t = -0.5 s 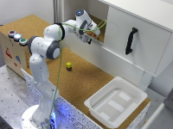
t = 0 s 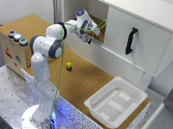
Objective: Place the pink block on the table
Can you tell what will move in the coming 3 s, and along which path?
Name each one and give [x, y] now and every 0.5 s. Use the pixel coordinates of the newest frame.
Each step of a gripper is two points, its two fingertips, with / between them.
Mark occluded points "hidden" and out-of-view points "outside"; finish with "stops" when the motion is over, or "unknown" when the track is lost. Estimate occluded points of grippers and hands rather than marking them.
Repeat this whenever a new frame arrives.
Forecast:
pink block: [94, 34] [93, 34] [93, 33] [93, 35] [93, 42] [91, 50] [91, 58]
gripper: [97, 33]/[91, 29] [95, 31]/[93, 30] [95, 30]/[93, 28] [94, 32]/[92, 31] [95, 40]/[92, 38] [94, 48]/[91, 46] [93, 56]/[90, 54]

